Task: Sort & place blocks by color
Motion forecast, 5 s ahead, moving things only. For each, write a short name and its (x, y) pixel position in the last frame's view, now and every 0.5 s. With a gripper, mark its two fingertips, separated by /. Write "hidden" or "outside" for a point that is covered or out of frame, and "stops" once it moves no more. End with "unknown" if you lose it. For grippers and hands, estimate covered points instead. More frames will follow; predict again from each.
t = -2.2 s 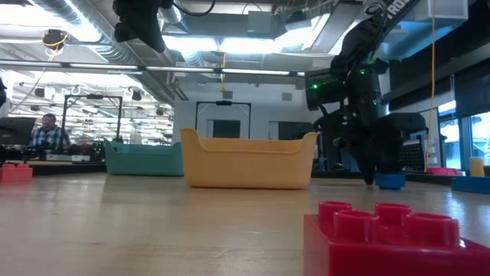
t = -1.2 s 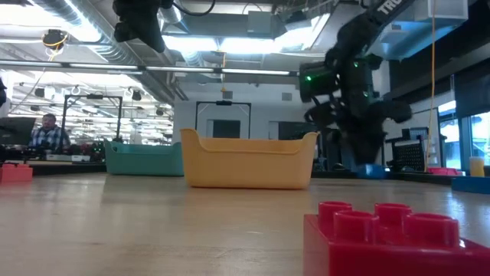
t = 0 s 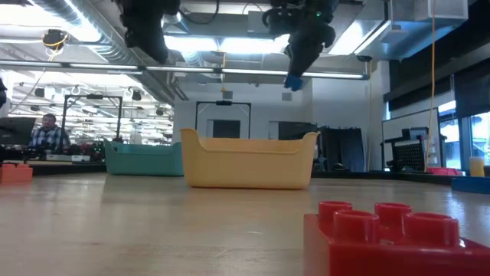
small blue block: (293, 82) (280, 72) (269, 56) (268, 49) (265, 44) (262, 40) (259, 39) (259, 38) (263, 41) (267, 44) (268, 43)
robot's left gripper: (165, 62)/(167, 57) (213, 50)/(207, 52) (250, 44)/(244, 52) (262, 23)/(255, 32) (262, 22)/(255, 32) (261, 24)/(254, 34) (262, 24)/(254, 34) (260, 28)/(252, 37) (259, 31)/(252, 41) (271, 37)/(264, 47) (271, 38)/(266, 45)
robot's right gripper: (289, 86)/(289, 86) (274, 78)/(274, 78) (262, 59)/(262, 59) (262, 56)/(262, 56) (258, 48)/(258, 48) (256, 45)/(256, 45) (253, 42)/(253, 42) (253, 43)/(253, 43) (253, 42)/(253, 42) (258, 46)/(258, 46) (259, 45)/(258, 46)

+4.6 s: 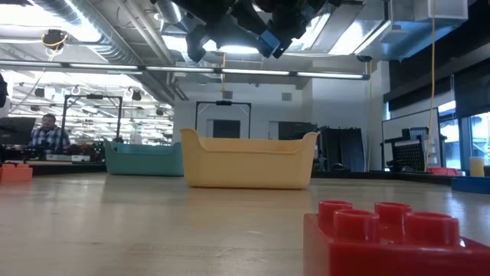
small blue block: (267, 44) (269, 43) (267, 44) (268, 44) (267, 46) (267, 45) (244, 41) (214, 38) (191, 34) hidden hidden
robot's left gripper: (271, 38)/(265, 47) (271, 38)/(266, 45) (269, 39)/(264, 46) (269, 40)/(264, 47) (268, 41)/(263, 47) (268, 40)/(263, 47) (265, 45)/(259, 51) (243, 41)/(238, 45) (181, 20)/(175, 18) outside outside
robot's right gripper: (258, 46)/(258, 46) (259, 44)/(258, 47) (259, 48)/(258, 50) (261, 51)/(259, 54) (263, 55)/(262, 58) (263, 53)/(261, 56) (267, 40)/(264, 46) (301, 11)/(296, 19) outside/(314, 3) outside/(314, 2) outside

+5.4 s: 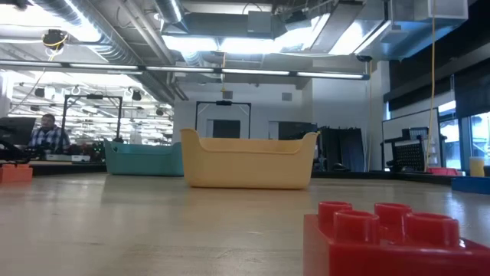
robot's left gripper: outside outside outside outside outside outside (25, 53)/(46, 51) (79, 70)/(93, 69) (104, 77)/(115, 77) stops
robot's right gripper: outside outside outside outside outside outside outside (326, 11)/(326, 20) (317, 59)/(319, 64) (298, 89)/(299, 92) (289, 99)/(290, 101)

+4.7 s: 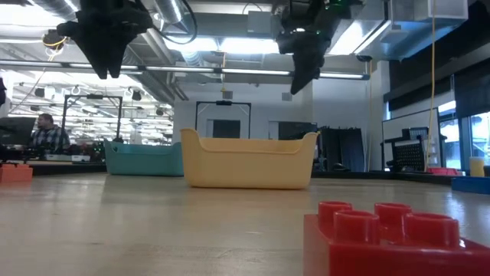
robot's left gripper: (105, 79)/(115, 78) (105, 79)/(115, 78) (106, 79)/(115, 78) (129, 80)/(137, 78) (147, 83)/(157, 81) (148, 85)/(158, 82) stops
robot's right gripper: (293, 93)/(293, 94) (283, 103)/(285, 106) (261, 97)/(262, 100) (258, 124)/(259, 125) (243, 129)/(244, 131) (241, 149)/(241, 151) (244, 165)/(243, 167) (245, 167)/(243, 168) (248, 168)/(245, 169) (247, 168)/(241, 169) (245, 167)/(240, 169)

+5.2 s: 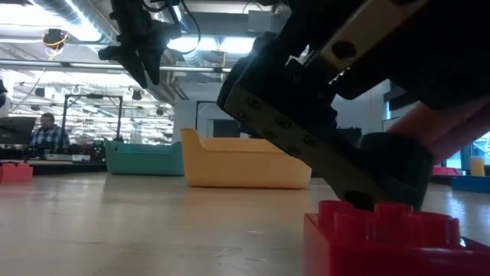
small blue block: hidden hidden hidden hidden hidden hidden hidden (214, 125) (214, 112) (212, 107) (209, 104)
small red block: hidden hidden hidden hidden hidden hidden hidden (214, 125) (214, 112) (212, 107) (209, 104)
robot's left gripper: (147, 88)/(156, 85) (146, 88)/(156, 85) (146, 88)/(156, 85) (146, 88)/(156, 85) (146, 88)/(156, 85) (145, 89)/(155, 86) (149, 88)/(153, 88) (183, 83)/(183, 84) (194, 78)/(199, 73) (196, 90)/(202, 82) (198, 98)/(203, 89)
robot's right gripper: (246, 168)/(241, 171) (249, 171)/(244, 173) (248, 171)/(244, 173) (252, 173)/(249, 175) (244, 158)/(242, 160) (228, 153)/(226, 154) (220, 149)/(218, 151) (218, 124)/(216, 125) (218, 112)/(216, 112) (218, 105)/(216, 105) (210, 100)/(209, 100)

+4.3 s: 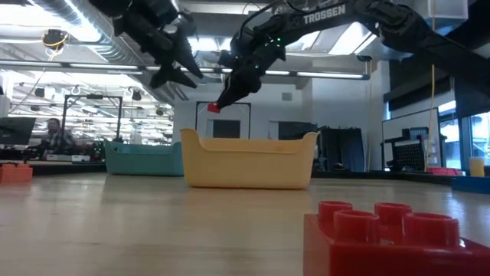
small blue block: (214, 107) (211, 105) (207, 103) (204, 101) (204, 101) (204, 101) (186, 109) (164, 119) (138, 128) hidden hidden
small red block: (214, 107) (211, 105) (207, 103) (204, 101) (204, 101) (204, 101) (186, 109) (164, 119) (138, 128) hidden hidden
robot's left gripper: (196, 85)/(202, 77) (194, 99)/(200, 91) (204, 103)/(209, 94) (205, 103)/(209, 96) (205, 102)/(209, 96) (202, 106)/(206, 100) (195, 111)/(199, 105) (171, 120)/(176, 116) (136, 123)/(142, 122) (133, 148)/(139, 148) (131, 160)/(137, 160)
robot's right gripper: (218, 107)/(216, 107) (214, 103)/(212, 103) (208, 99)/(206, 98) (207, 98)/(206, 98) (207, 99)/(206, 98) (207, 100)/(206, 99) (215, 89)/(214, 87) (233, 72)/(233, 70) (243, 66)/(243, 66) (249, 71)/(248, 71) (251, 72)/(249, 72)

